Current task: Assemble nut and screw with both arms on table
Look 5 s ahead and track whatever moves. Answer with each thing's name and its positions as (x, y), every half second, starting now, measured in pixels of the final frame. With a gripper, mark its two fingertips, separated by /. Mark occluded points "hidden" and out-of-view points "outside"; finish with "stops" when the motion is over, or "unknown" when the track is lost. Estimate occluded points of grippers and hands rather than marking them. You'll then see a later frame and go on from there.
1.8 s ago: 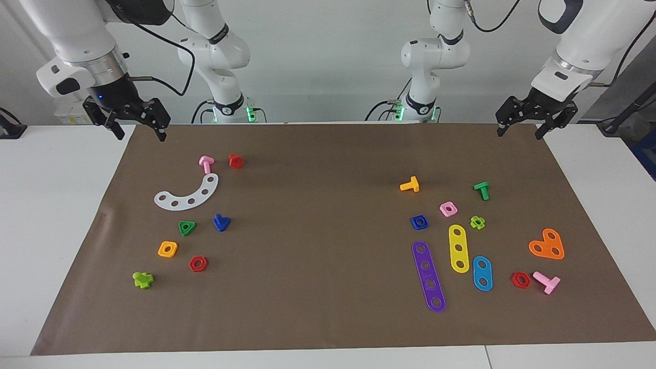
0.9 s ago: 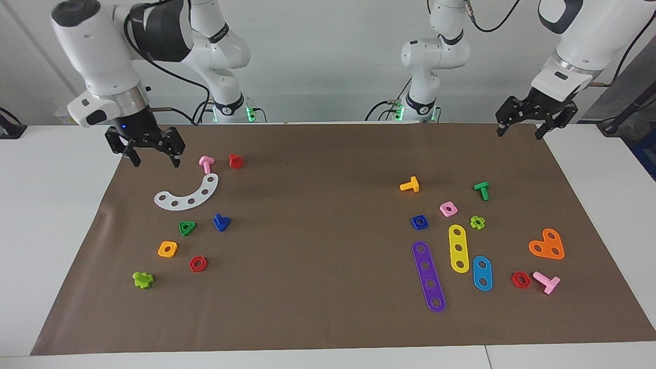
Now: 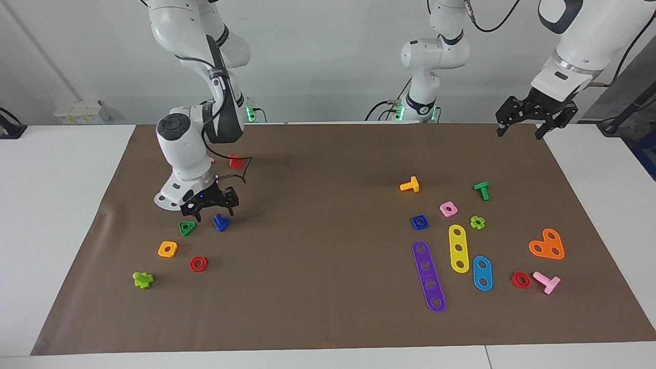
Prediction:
blue screw: (221, 222) (221, 222) (221, 222) (221, 222) (218, 220) (258, 213) (305, 213) (327, 218) (332, 219) stops
robot's right gripper: (200, 220)/(230, 214) (207, 223)/(232, 217) (212, 223)/(227, 219) (217, 222)/(223, 220) (213, 219)/(219, 218) (243, 207)/(250, 207) (306, 213)/(312, 212) (327, 218)/(333, 218) (328, 218)/(334, 218) (321, 217)/(343, 218) (274, 210)/(306, 213)

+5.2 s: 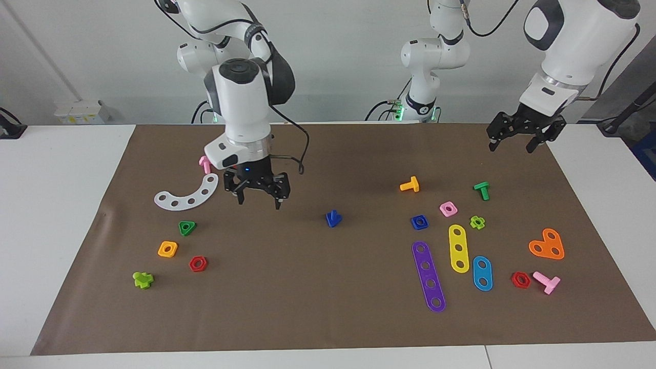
blue square nut: (419, 222) (419, 222) (419, 222) (419, 222) (419, 222) (419, 222) (420, 222) (417, 222) (396, 218) (355, 208) (338, 208)
robot's left gripper: (495, 148)/(530, 149) (464, 179)/(495, 178) (442, 201)/(471, 198) (422, 219)/(448, 215) (417, 226)/(441, 222) (413, 226)/(436, 223) (416, 226)/(431, 224) (418, 226)/(431, 224) (388, 225)/(402, 224) (344, 212)/(358, 211) (332, 212)/(346, 211)
robot's right gripper: (243, 202)/(276, 207) (169, 169)/(205, 172) (122, 139)/(159, 144) (128, 136)/(164, 140) (134, 132)/(171, 136) (128, 129)/(166, 132) (128, 130)/(166, 132) (131, 130)/(169, 132) stops

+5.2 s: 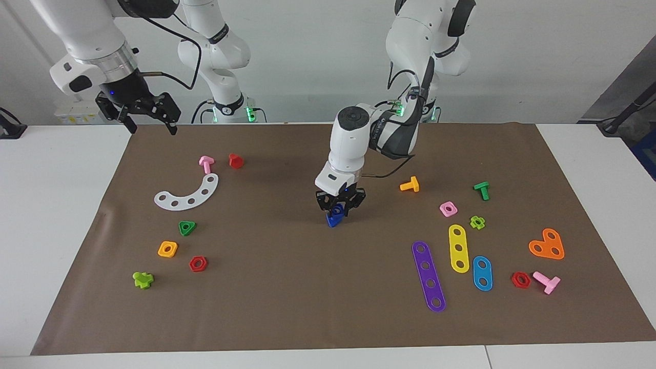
robot's left gripper: (331, 214)/(345, 213) (331, 215)/(344, 214) (332, 213)/(346, 211) (330, 214)/(347, 212) (329, 212)/(357, 209) (390, 192)/(421, 191) (456, 173)/(490, 172) (500, 148)/(538, 146) (506, 147)/(542, 145) stops

